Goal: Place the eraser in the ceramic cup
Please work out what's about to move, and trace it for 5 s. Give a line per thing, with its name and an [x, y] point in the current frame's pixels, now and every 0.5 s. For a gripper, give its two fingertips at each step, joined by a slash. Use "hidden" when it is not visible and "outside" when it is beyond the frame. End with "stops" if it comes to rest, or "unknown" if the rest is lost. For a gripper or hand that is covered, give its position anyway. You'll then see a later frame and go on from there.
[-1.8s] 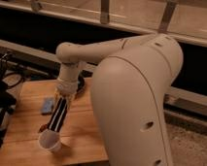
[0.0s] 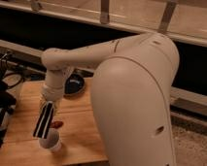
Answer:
black and white striped eraser: [44, 120] [43, 124] [41, 127] [39, 126] [37, 125] [37, 124] [39, 125] [44, 128] [43, 127] [42, 128] [43, 136]
robot's right gripper: [47, 115]/[51, 115] [49, 113]/[53, 114] [46, 124]/[50, 124] [43, 122]/[46, 122] [40, 120]/[44, 120] [40, 118]/[44, 118] [41, 118]/[44, 119] [52, 125]/[55, 125] [48, 122]/[52, 122] [49, 119]/[52, 120] [44, 128]/[60, 133]

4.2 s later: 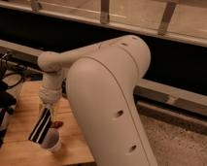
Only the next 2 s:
black and white striped eraser: [41, 125] [43, 130] [43, 138] [43, 141] [45, 141]
robot's right gripper: [47, 120]/[50, 121] [48, 124]/[55, 125] [39, 130]/[62, 137] [38, 131]/[63, 139] [42, 128]/[63, 134]

